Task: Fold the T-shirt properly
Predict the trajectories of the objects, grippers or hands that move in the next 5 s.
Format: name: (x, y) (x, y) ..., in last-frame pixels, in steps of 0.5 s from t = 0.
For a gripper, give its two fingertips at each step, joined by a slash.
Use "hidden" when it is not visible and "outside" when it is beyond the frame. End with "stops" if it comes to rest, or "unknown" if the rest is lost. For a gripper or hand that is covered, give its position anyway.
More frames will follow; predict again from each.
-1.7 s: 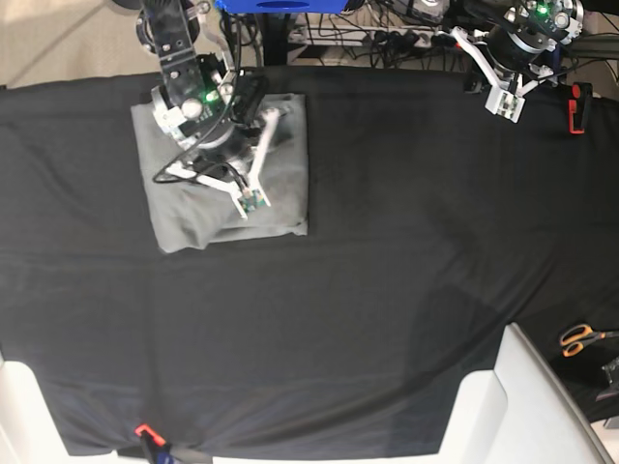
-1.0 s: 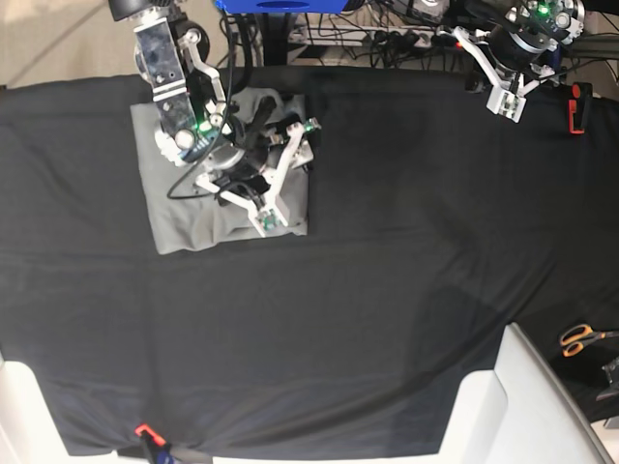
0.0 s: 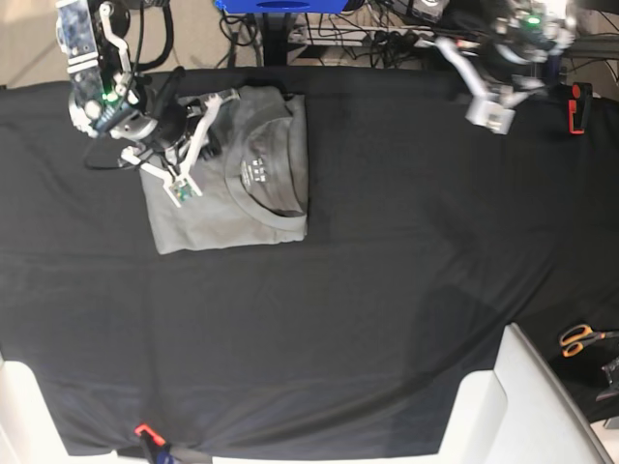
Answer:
grey T-shirt: (224, 169) (224, 169) (223, 171) (221, 174) (220, 175) (218, 175) (237, 168) (258, 168) (260, 185) (266, 199) (268, 208)
robot's left gripper: (446, 100)/(446, 100) (369, 155)/(340, 150) (317, 145)/(288, 138) (299, 170)/(270, 164) (274, 176)/(245, 167) (261, 172)/(257, 171) (280, 158)/(276, 155) (294, 187)/(291, 182) (280, 220)/(279, 214) (301, 242)/(304, 235) (270, 258)/(272, 252)
robot's right gripper: (219, 159)/(218, 159) (129, 167)/(128, 167) (123, 161)/(122, 161) (118, 162)/(117, 162) (102, 165)/(102, 165) (102, 165)/(101, 165) (90, 169)/(89, 169) (97, 168)/(96, 168) (95, 168)/(95, 168) (99, 176)/(98, 176) (91, 188)/(90, 188)

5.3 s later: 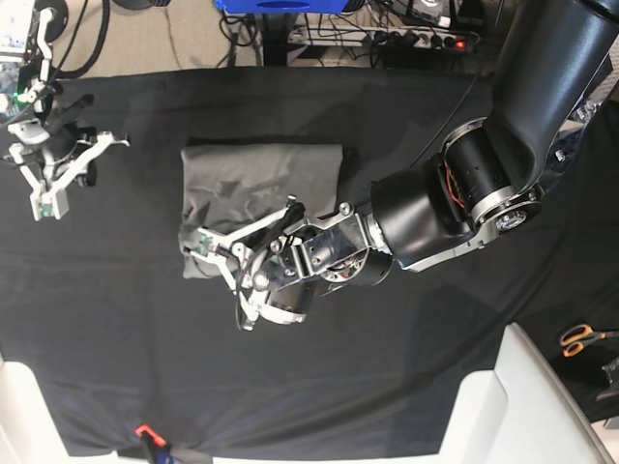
robot's left gripper: (258, 253)/(260, 247) (260, 245)/(262, 238) (261, 260)/(269, 234) (255, 333)/(262, 294) (291, 229)/(291, 229) (317, 159)/(317, 159) (311, 162)/(311, 162) (456, 135)/(456, 135) (472, 117)/(472, 117) (474, 114)/(474, 114) (437, 11)/(437, 11)
robot's right gripper: (90, 189)/(90, 189) (91, 188)/(90, 188) (91, 181)/(91, 181) (92, 180)/(91, 180) (124, 168)/(123, 168) (121, 168)/(120, 168) (124, 167)/(123, 167) (204, 167)/(203, 168) (214, 186)/(213, 186) (200, 162)/(199, 162) (116, 56)/(115, 56)

